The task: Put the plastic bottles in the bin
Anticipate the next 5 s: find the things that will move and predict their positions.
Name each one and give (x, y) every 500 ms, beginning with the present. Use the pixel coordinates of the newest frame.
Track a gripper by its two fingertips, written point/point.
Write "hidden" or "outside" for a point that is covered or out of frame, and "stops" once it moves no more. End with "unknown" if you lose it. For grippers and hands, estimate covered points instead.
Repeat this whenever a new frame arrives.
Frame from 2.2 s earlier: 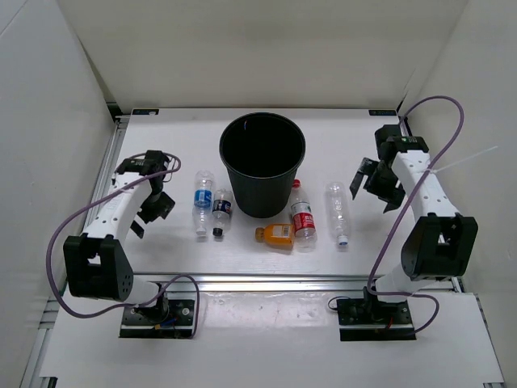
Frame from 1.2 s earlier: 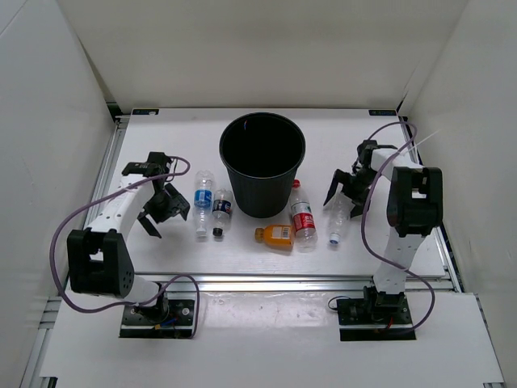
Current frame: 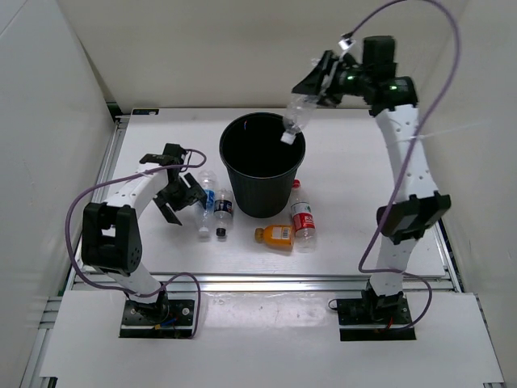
clear unlabeled bottle: (302, 103) (267, 165) (278, 169) (278, 157) (269, 151) (243, 159) stops
clear bottle with blue label: (205, 203) (200, 203) (195, 204) (190, 165) (217, 108) (262, 153) (267, 163) stops
clear bottle with red label and cap: (302, 216) (304, 215) (307, 215) (309, 215) (308, 215) (310, 215) (310, 215) (311, 214) (318, 206) (319, 125) (261, 152)
robot's left gripper: (181, 223)/(203, 208) (188, 214)/(210, 200) (194, 221)/(208, 213) (180, 168)/(194, 158) (219, 130)/(236, 123) (232, 136)/(261, 131) (178, 190)/(201, 175) (187, 217)/(207, 200) (188, 222)/(208, 205) (192, 218)/(211, 199) (204, 203)/(223, 187)
robot's right gripper: (293, 90)/(304, 98) (283, 94)/(302, 102) (298, 92)/(316, 101) (303, 100)/(321, 111) (307, 104)/(325, 115) (312, 109)/(330, 120) (321, 143)/(340, 159) (304, 202)/(327, 215) (310, 209)/(322, 215) (334, 82)/(349, 87) (272, 124)/(299, 125)

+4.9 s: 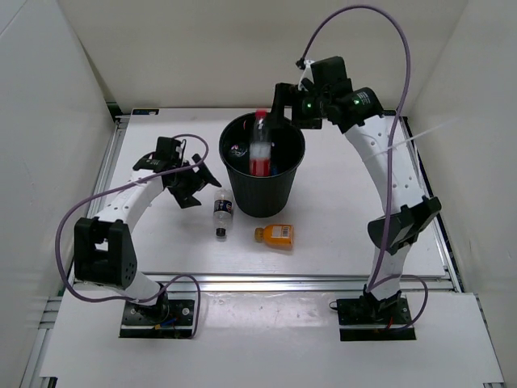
clear bottle with red label and cap: (260, 145) (267, 158) (277, 161) (279, 162) (280, 163) (271, 171) (267, 175) stops
small bottle with dark label and black cap: (223, 213) (218, 214) (210, 218) (196, 134) (245, 152) hidden hidden hidden hidden hidden hidden
orange bottle: (275, 235) (275, 235) (275, 235) (275, 235) (275, 235) (275, 235) (275, 236) (274, 237) (269, 234) (255, 199) (269, 144)
robot's left gripper: (201, 203)/(220, 186) (214, 211)/(235, 199) (213, 223)/(226, 218) (186, 135)/(202, 126) (237, 150)/(266, 149) (152, 163)/(182, 149) (136, 205)/(164, 189) (139, 218)/(166, 201) (140, 223)/(167, 206) stops
robot's right gripper: (268, 124)/(294, 125) (291, 111)/(320, 110) (295, 119)/(325, 117) (298, 119)/(328, 118) (303, 122)/(333, 123) (288, 197)/(309, 176) (280, 256)/(290, 229) (267, 247)/(277, 222) (277, 255)/(286, 241) (252, 223)/(264, 205) (254, 149)/(279, 131)

